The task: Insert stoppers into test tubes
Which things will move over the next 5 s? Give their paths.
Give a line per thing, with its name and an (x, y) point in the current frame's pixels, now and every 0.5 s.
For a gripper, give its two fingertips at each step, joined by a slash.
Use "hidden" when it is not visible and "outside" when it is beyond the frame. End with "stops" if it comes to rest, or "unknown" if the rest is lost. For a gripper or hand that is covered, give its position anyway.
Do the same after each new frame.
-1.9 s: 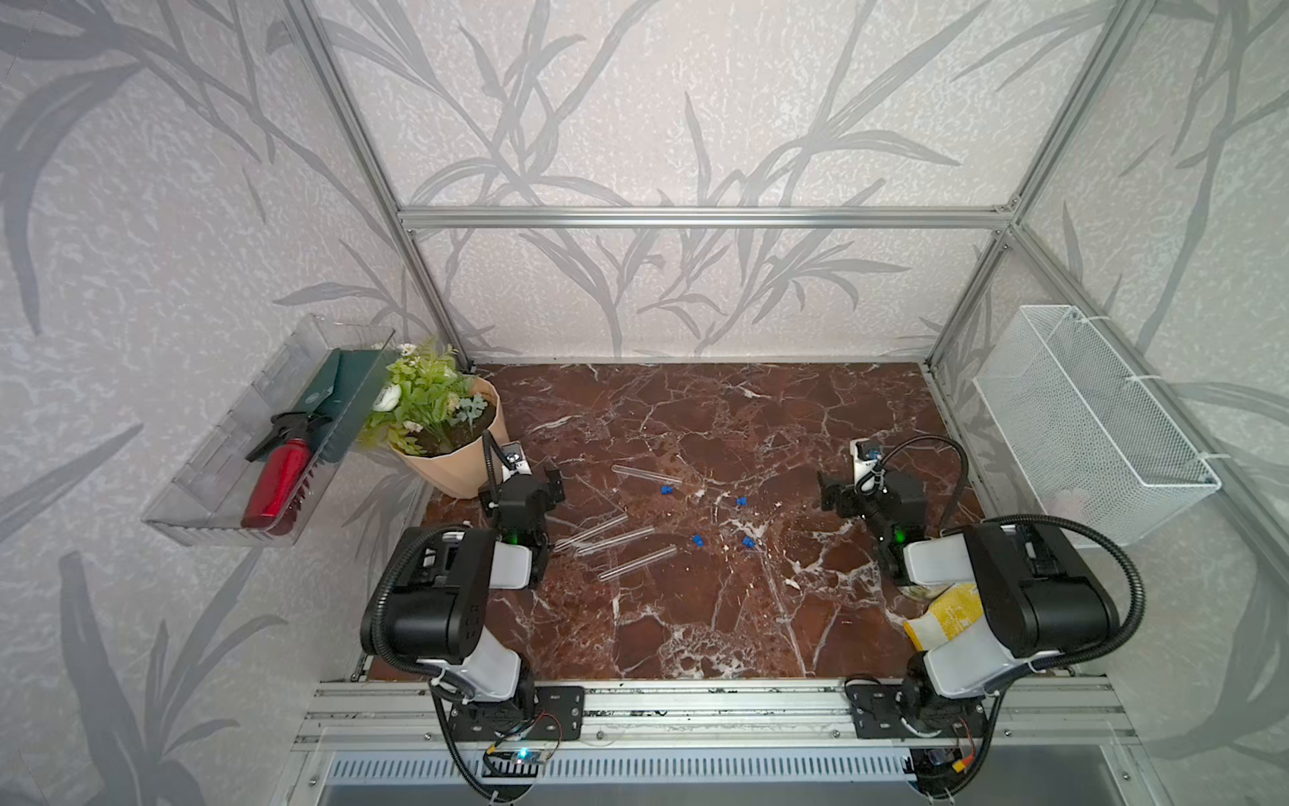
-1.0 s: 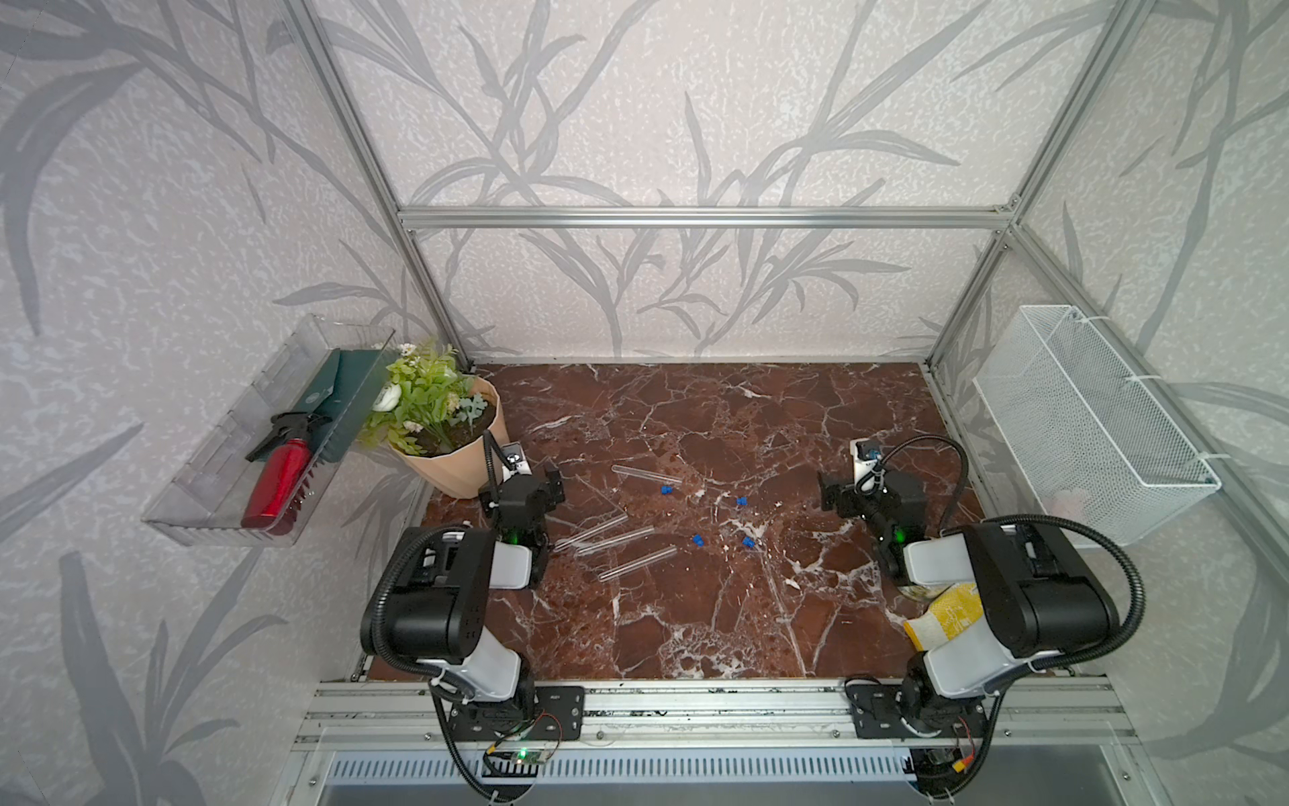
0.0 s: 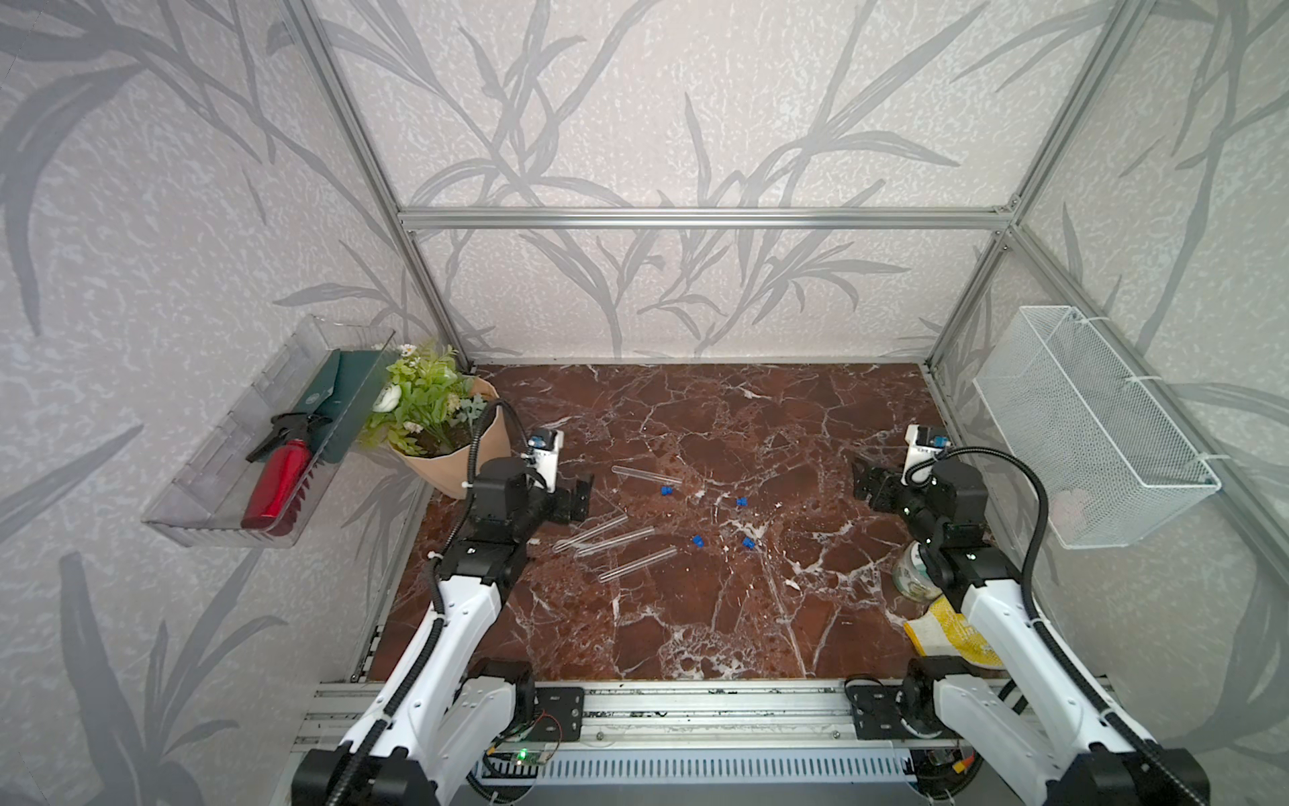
left gripper: (574, 496)/(580, 514) (593, 520)/(600, 539) (611, 544)/(620, 563) (622, 558)/(632, 578) (626, 561)/(632, 575) stops
right gripper: (856, 496)/(852, 461) (849, 507)/(844, 474) (842, 519)/(836, 486) (838, 526)/(832, 494) (839, 527)/(833, 495) (840, 530)/(834, 497) (835, 536)/(829, 504) (774, 547)/(771, 522) (713, 546)/(709, 530) (695, 543)/(689, 530) (692, 544)/(687, 532)

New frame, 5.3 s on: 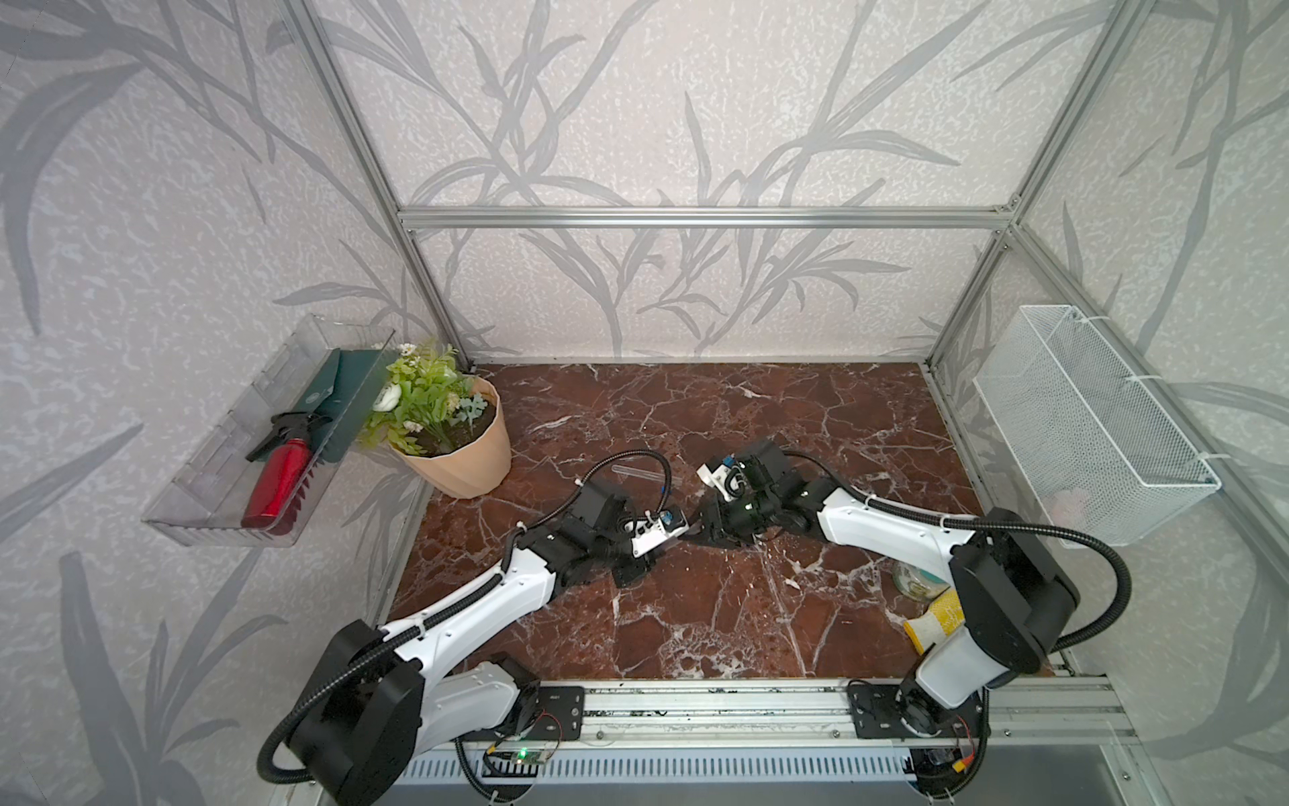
clear test tube: (651, 550) (651, 550) (651, 550) (651, 550) (638, 540) (608, 516) (588, 516) (572, 516) stops
left gripper: (632, 556)/(637, 566) (632, 556)/(637, 566) (632, 556)/(637, 566) (632, 556)/(637, 566) (623, 549)/(628, 558) (598, 532)/(608, 536) (583, 531)/(593, 533) (570, 530)/(580, 530) stops

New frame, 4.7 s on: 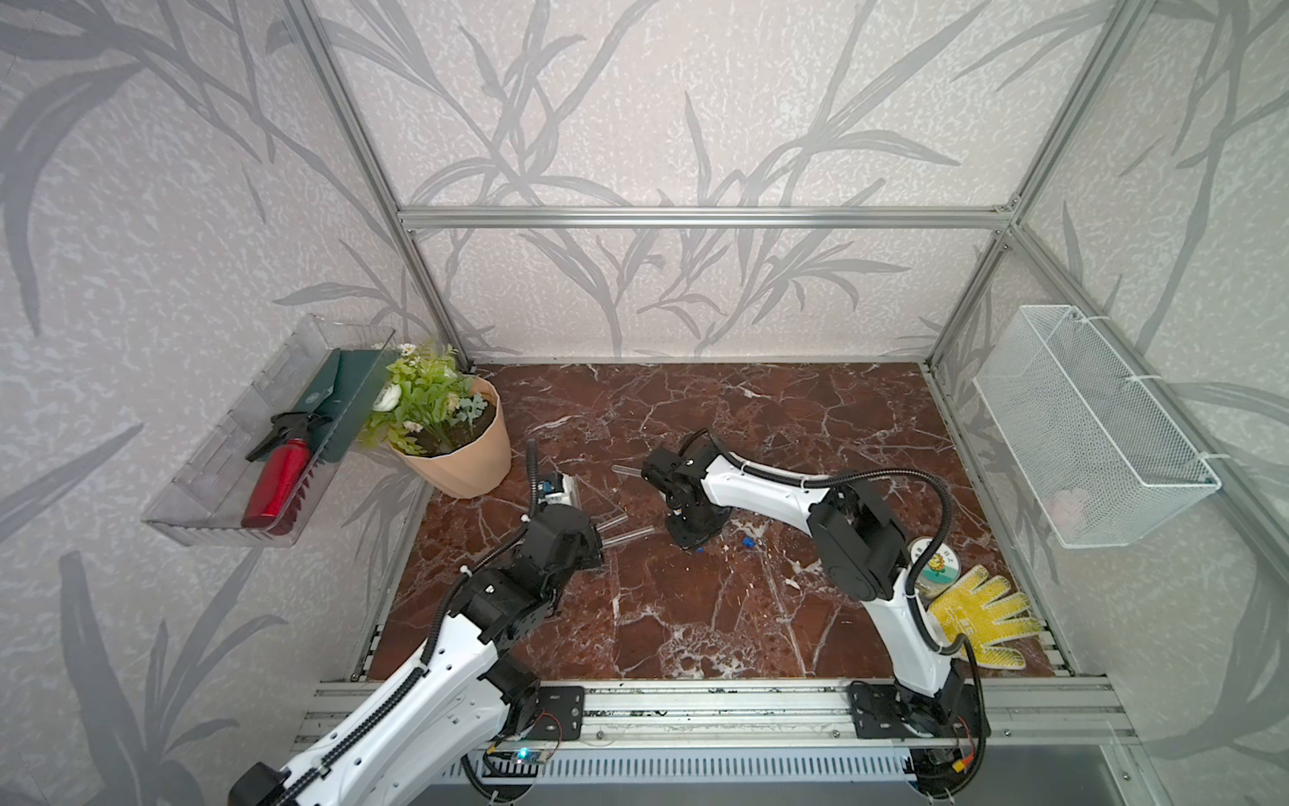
clear test tube: (574, 516) (574, 516) (574, 516) (574, 516) (568, 516) (564, 517) (564, 518) (564, 518) (562, 511) (551, 516) (541, 528)
left gripper: (570, 530)/(580, 530) (572, 530)/(582, 530) (572, 530)/(582, 530) (570, 530)/(580, 530) (565, 532)/(575, 530) (562, 534)/(572, 532) (562, 534)/(572, 532) (562, 534)/(572, 532) (560, 527)/(570, 525) (547, 534)/(557, 532) (539, 544)/(549, 542)
right gripper: (697, 550)/(685, 544) (699, 552)/(687, 546) (702, 554)/(690, 549) (711, 515)/(700, 507) (695, 554)/(684, 546) (692, 571)/(680, 563) (695, 566)/(683, 560) (695, 568)/(683, 562) (707, 562)/(691, 557) (728, 586)/(712, 577) (735, 600)/(719, 590)

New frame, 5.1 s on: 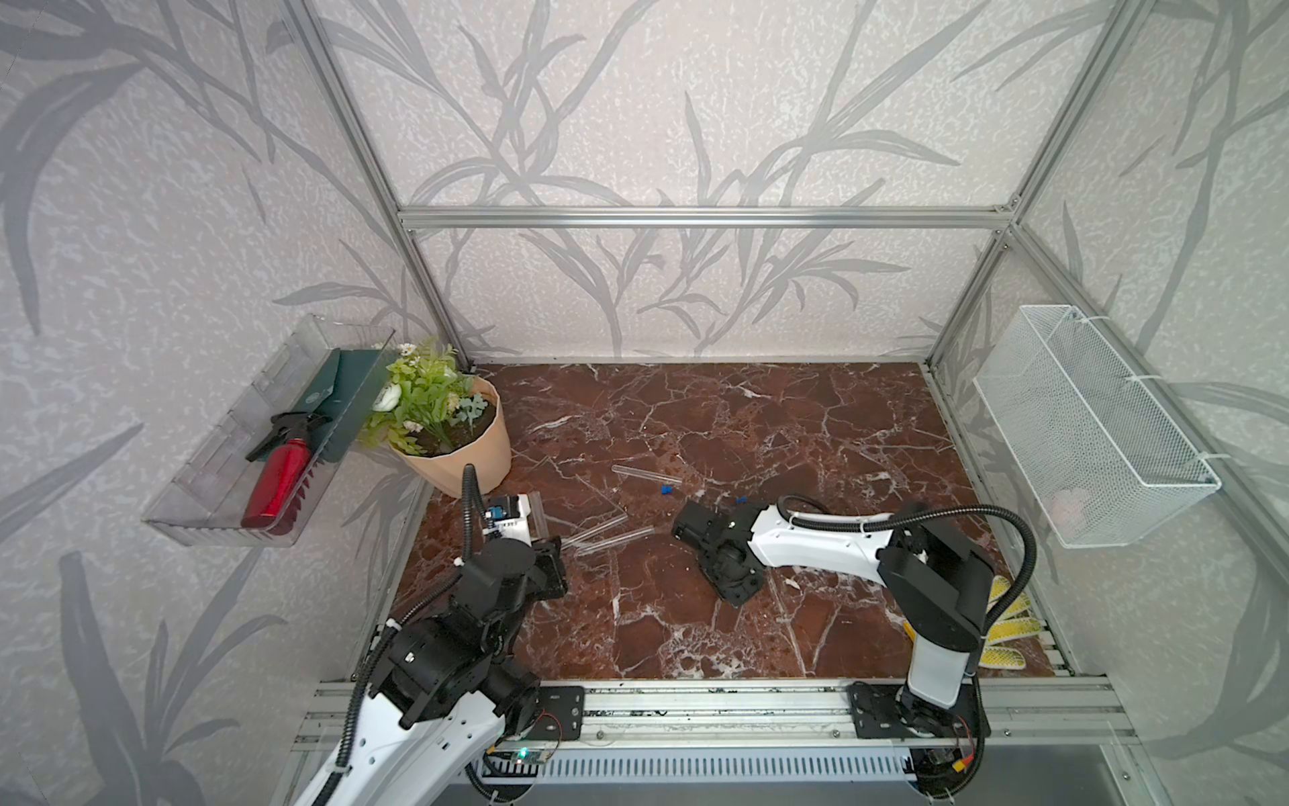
clear test tube: (540, 530) (541, 529) (554, 520) (576, 508) (572, 506) (562, 500) (558, 498) (558, 498) (558, 498) (570, 495) (596, 506)
small blue stopper: hidden hidden (719, 586) (719, 586) (719, 586) (719, 586) (719, 586) (719, 586) (719, 586) hidden (725, 556)
left gripper: (538, 546)/(548, 544) (539, 545)/(549, 543) (552, 536)/(562, 534) (572, 524)/(582, 524) (568, 522)/(578, 522) (559, 516)/(569, 515) (556, 514)/(566, 512) (556, 514)/(566, 512) (556, 514)/(566, 512) (563, 510)/(573, 512) (578, 516)/(586, 524)
right gripper: (735, 602)/(719, 592) (733, 598)/(718, 588) (753, 566)/(737, 550) (749, 554)/(737, 544) (733, 582)/(725, 570) (727, 590)/(721, 577) (725, 592)/(719, 580) (723, 592)/(719, 580) (723, 591)/(719, 580) (723, 573)/(720, 563) (727, 562)/(727, 552)

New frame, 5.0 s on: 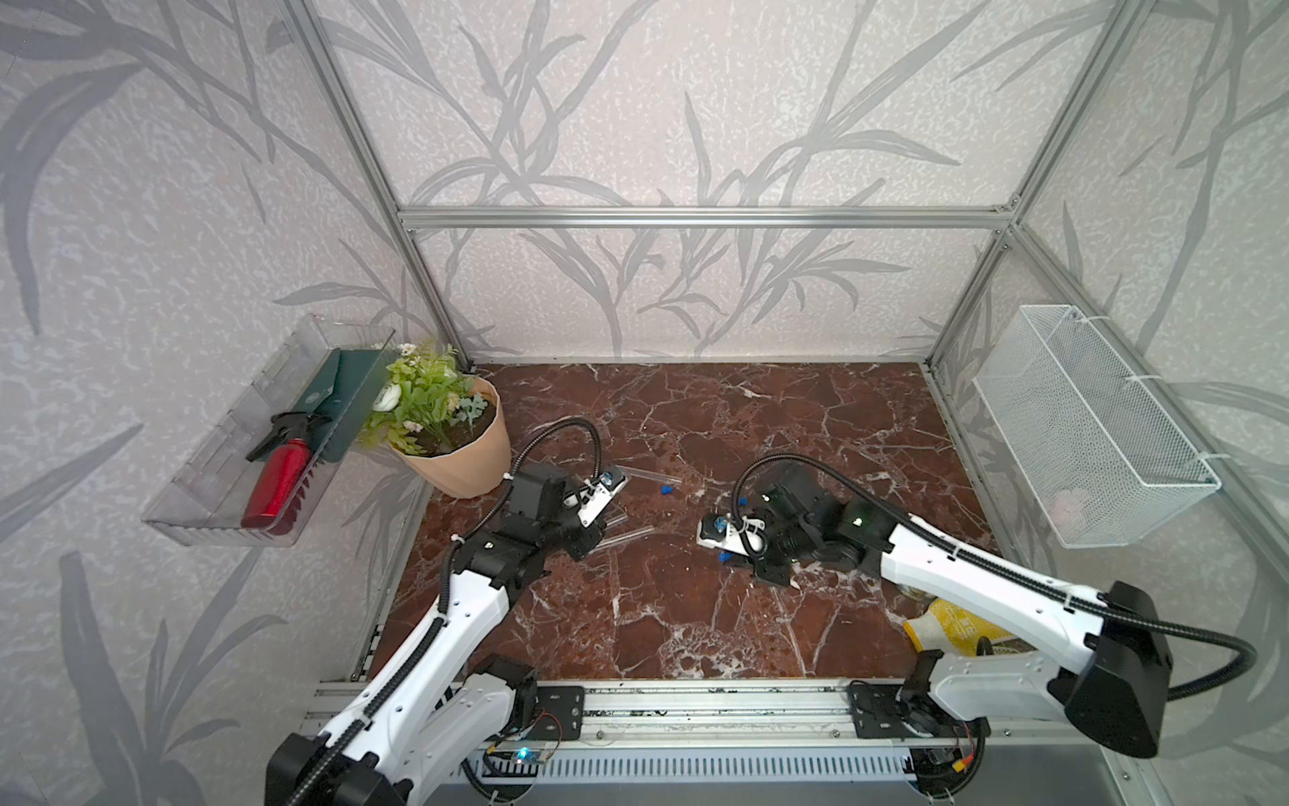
clear test tube: (596, 506) (623, 531) (642, 537) (652, 538) (654, 540) (656, 542) (658, 545) (659, 550) (659, 558) (681, 592) (692, 536)
small blue stopper: (725, 556) (725, 563) (715, 561) (704, 558) (699, 556) (699, 556) (699, 562) hidden hidden (725, 617) (736, 532)
left gripper: (578, 516)/(586, 524) (605, 532)/(607, 542) (625, 531)/(624, 541) (636, 530)/(634, 540) (638, 530)/(636, 540) (640, 532)/(638, 542) (642, 533)/(638, 543) (643, 537)/(638, 547) (644, 544)/(638, 552) (663, 576)/(657, 586) (674, 533)/(675, 543)
right gripper: (727, 562)/(727, 552) (727, 569)/(729, 559) (717, 567)/(719, 557) (706, 564)/(708, 554) (701, 562)/(703, 552) (701, 562)/(703, 552) (700, 566)/(702, 556) (696, 574)/(699, 564) (691, 584)/(695, 574) (674, 524)/(680, 510) (733, 482)/(733, 470)

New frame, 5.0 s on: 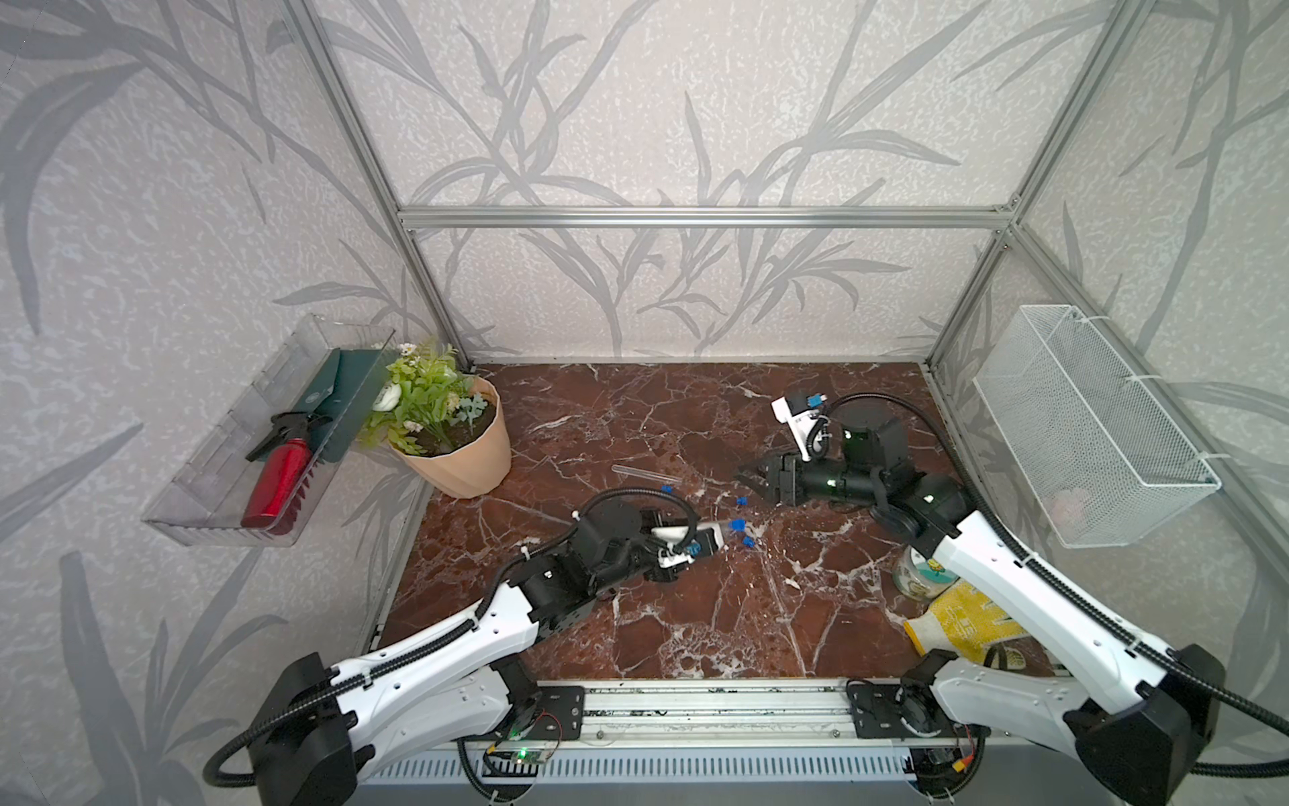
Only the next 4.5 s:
clear test tube: (693, 532) (679, 494) stops
small blue stopper: (737, 526) (691, 453) (697, 455) (699, 457) stops
left gripper: (675, 530)/(677, 540) (677, 488)/(689, 490) (683, 486)/(699, 490) (685, 486)/(701, 490) stops
right gripper: (737, 480)/(737, 467) (745, 459)/(741, 437) (719, 461)/(713, 431) (711, 465)/(705, 439) (706, 467)/(702, 443) (705, 467)/(701, 446) (705, 466)/(701, 447) (707, 465)/(704, 451) stops

